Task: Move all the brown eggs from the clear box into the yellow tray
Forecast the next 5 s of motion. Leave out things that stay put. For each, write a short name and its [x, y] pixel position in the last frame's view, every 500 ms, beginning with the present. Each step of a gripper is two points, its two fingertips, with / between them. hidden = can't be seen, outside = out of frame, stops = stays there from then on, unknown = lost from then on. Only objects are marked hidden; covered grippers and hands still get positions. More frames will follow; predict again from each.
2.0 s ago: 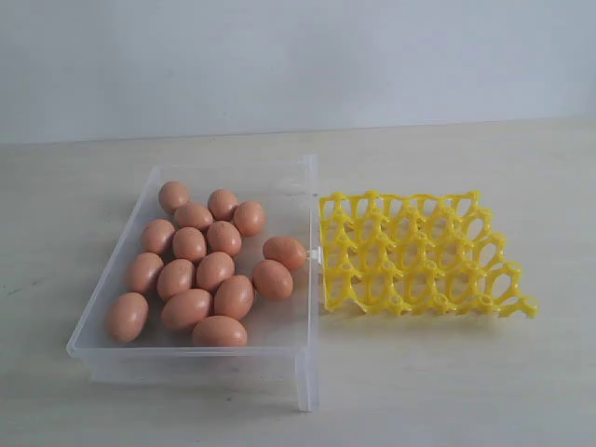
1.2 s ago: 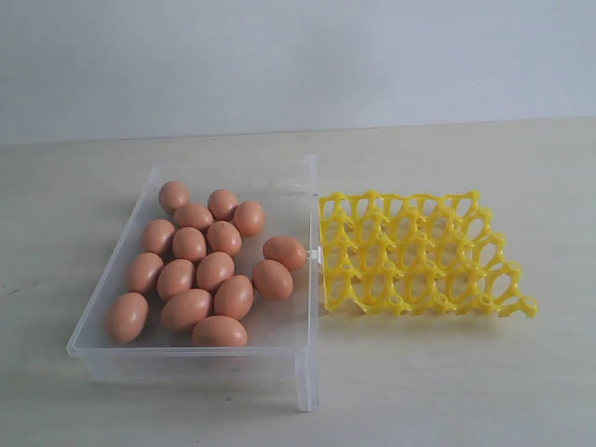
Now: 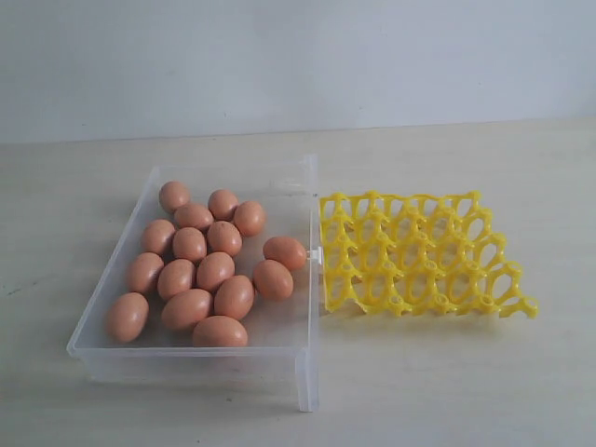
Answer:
brown egg: [272, 279] [272, 279] [272, 279] [272, 279] [272, 279] [270, 281] [267, 284] [265, 286] [255, 275] [250, 193] [276, 99]
brown egg: [234, 297] [234, 297] [234, 297] [234, 297] [234, 297] [231, 298] [227, 301] [223, 305] [215, 308] [220, 306] [220, 306]
brown egg: [186, 309] [186, 309] [186, 309] [186, 309] [186, 309] [187, 311] [183, 312] [178, 313] [169, 318] stops
brown egg: [284, 252] [284, 252] [284, 252] [284, 252] [284, 252] [285, 254] [280, 254] [274, 253] hidden [257, 259] [253, 262]
robot's right gripper: outside [364, 212]/[365, 212] [177, 228]/[219, 191] [189, 264]/[219, 237] [233, 268]/[264, 237] [227, 275]/[261, 247] [240, 265]/[275, 243] [239, 297]/[274, 276] [231, 302]/[265, 282] [209, 199]/[248, 180] [278, 43]/[327, 28]

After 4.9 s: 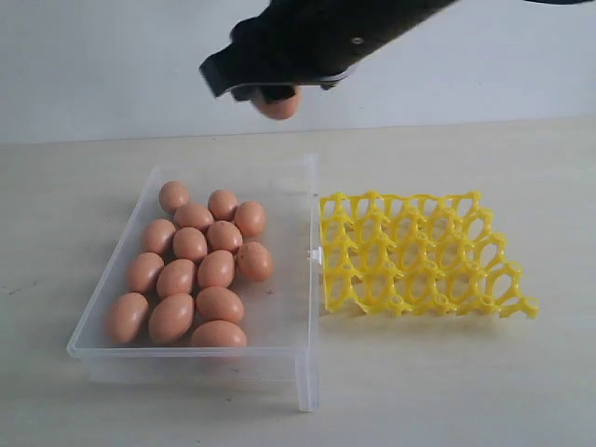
brown egg: [276, 99] hidden hidden hidden hidden hidden [355, 201] stops
robot's right gripper: [240, 85]/[288, 66] [368, 93]/[411, 86] [338, 143]/[375, 139] [332, 178]/[366, 174] [333, 173]/[366, 170] [338, 176]/[371, 172] [337, 180]/[372, 174] [323, 151]/[335, 148] [217, 217]/[247, 198] [176, 282]/[208, 256] [181, 302]/[208, 272]

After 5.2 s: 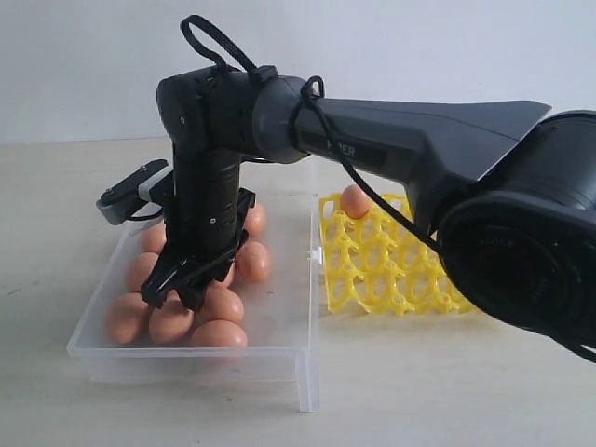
brown egg: [220, 306] [221, 309] [205, 277] [241, 163] [321, 169] [387, 177] [390, 193] stops
brown egg: [219, 338] [220, 340] [218, 336] [220, 321] [221, 305] [223, 292] stops
robot's right gripper: [191, 306]/[217, 276] [198, 328]/[224, 298] [178, 290]/[205, 261] [207, 156]/[248, 136] [386, 137]/[424, 138] [370, 168]/[404, 169] [372, 176]/[405, 176] [369, 170]/[410, 170] [283, 149]/[296, 145] [192, 245]/[218, 217] [190, 293]/[217, 253]

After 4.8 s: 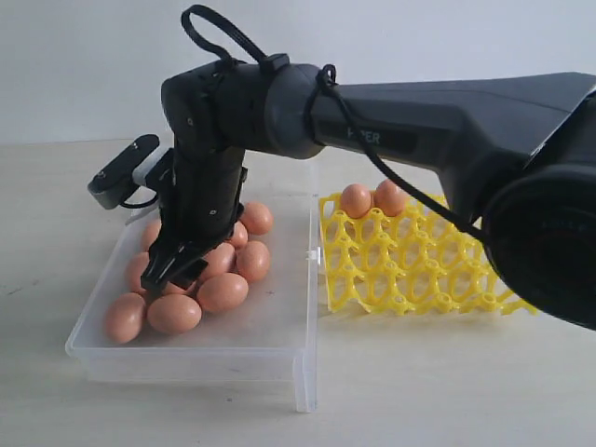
brown egg: [223, 292] [220, 298] [210, 311] [200, 314] [183, 235] hidden hidden [445, 179] [441, 182] [438, 191] [433, 193]
brown egg: [173, 314] [167, 320] [160, 324] [154, 320] [156, 310] stops
robot's right gripper: [181, 284]/[210, 245] [196, 311]/[224, 271] [190, 342]/[217, 299] [180, 336]/[207, 300] [149, 250]/[183, 215] [317, 131]/[368, 112] [418, 154]/[461, 151] [422, 169]/[462, 168] [418, 173]/[457, 173] [416, 182]/[454, 181] [414, 178]/[454, 177]

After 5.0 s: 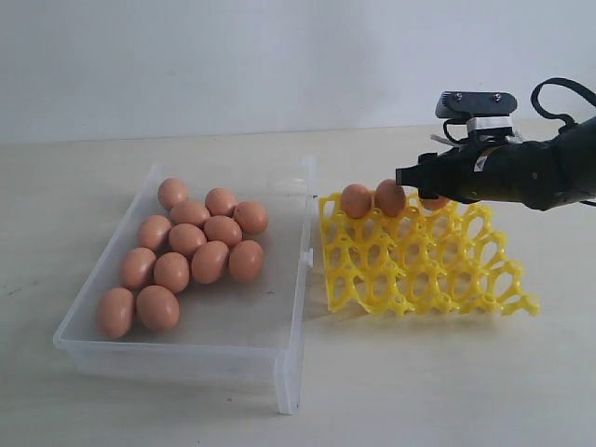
robot's right gripper: [414, 178]/[454, 177] [418, 163]/[460, 163] [263, 168]/[299, 154] [121, 269]/[163, 251] [119, 282]/[163, 267] [121, 302]/[165, 287] [117, 281]/[161, 262] [136, 314]/[179, 292] [130, 322]/[175, 301] [136, 333]/[184, 310] [140, 325]/[187, 301]

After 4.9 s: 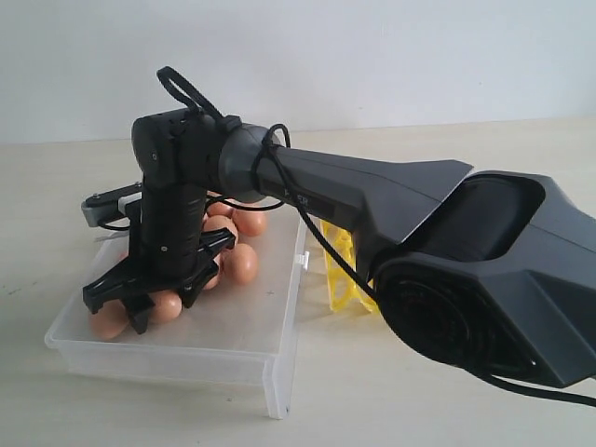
brown egg: [159, 306] [169, 289] [169, 292] [168, 294] [161, 273] [266, 153] [448, 171] [473, 179] [465, 187] [462, 194] [457, 194]
robot's right gripper: [140, 327]/[187, 303] [132, 292]/[178, 268] [132, 297]/[178, 272] [143, 305]/[181, 283] [138, 296]/[174, 271] [180, 192]/[223, 171] [461, 163]/[502, 167] [444, 163]/[481, 167] [442, 181]/[479, 185] [440, 185]/[477, 188] [438, 180]/[481, 185]

